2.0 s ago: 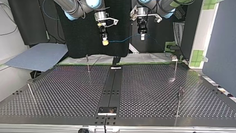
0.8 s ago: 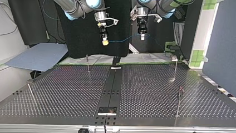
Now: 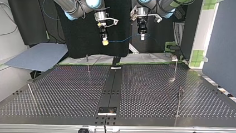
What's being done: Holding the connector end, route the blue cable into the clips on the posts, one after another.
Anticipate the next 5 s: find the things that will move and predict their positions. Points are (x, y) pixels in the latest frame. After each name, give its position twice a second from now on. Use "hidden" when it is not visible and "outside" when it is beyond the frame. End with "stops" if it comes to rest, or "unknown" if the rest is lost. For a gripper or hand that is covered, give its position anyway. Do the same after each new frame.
blue cable: (139, 35) (139, 35) (139, 35) (139, 35) (139, 35) (139, 35) (146, 35) (147, 33) (147, 33) (146, 36) (142, 47)
robot's left gripper: (142, 38) (142, 38) (142, 38) (142, 38) (142, 38) (142, 38) (142, 38) (142, 38) (143, 36) (143, 39) (153, 46)
robot's right gripper: (105, 42) (105, 42) (105, 42) (105, 42) (105, 42) (105, 42) (119, 40) (120, 40) (120, 40) (122, 43) (110, 62)

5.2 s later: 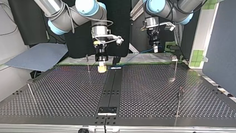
blue cable: (140, 53) (138, 61) (148, 57) (155, 60) (161, 64) (167, 68) (169, 70) (171, 70) (174, 72) (178, 76) (180, 78)
robot's left gripper: (155, 50) (161, 59) (170, 58) (174, 59) (178, 66) (187, 72) (183, 73) (176, 75) (182, 78) (191, 81) (196, 87)
robot's right gripper: (103, 69) (97, 79) (107, 73) (113, 71) (121, 75) (127, 76) (143, 75) (147, 72) (147, 71) (149, 75) (146, 77)

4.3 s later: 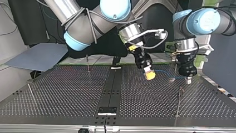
blue cable: (178, 75) (179, 77) (181, 79) (182, 80) (184, 83) (182, 86) (181, 88) (179, 91) (178, 93) stops
robot's left gripper: (188, 81) (194, 83) (195, 88) (195, 90) (197, 92) (196, 94) (196, 97) (197, 101) (199, 102) (198, 105) (196, 104)
robot's right gripper: (149, 73) (146, 77) (147, 78) (150, 78) (151, 80) (150, 82) (146, 84) (142, 86) (132, 93) (130, 95) (129, 97)

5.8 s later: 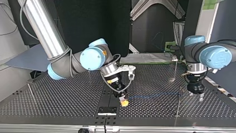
blue cable: (177, 93) (177, 87) (177, 88) stops
robot's left gripper: (195, 96) (195, 92) (191, 83) (187, 75) (186, 74) (182, 80) (184, 80) (182, 79) (169, 78) (164, 82) (163, 90)

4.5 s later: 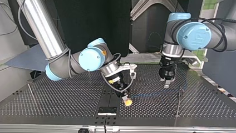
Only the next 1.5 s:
robot's left gripper: (164, 82) (163, 90) (164, 94) (166, 96)

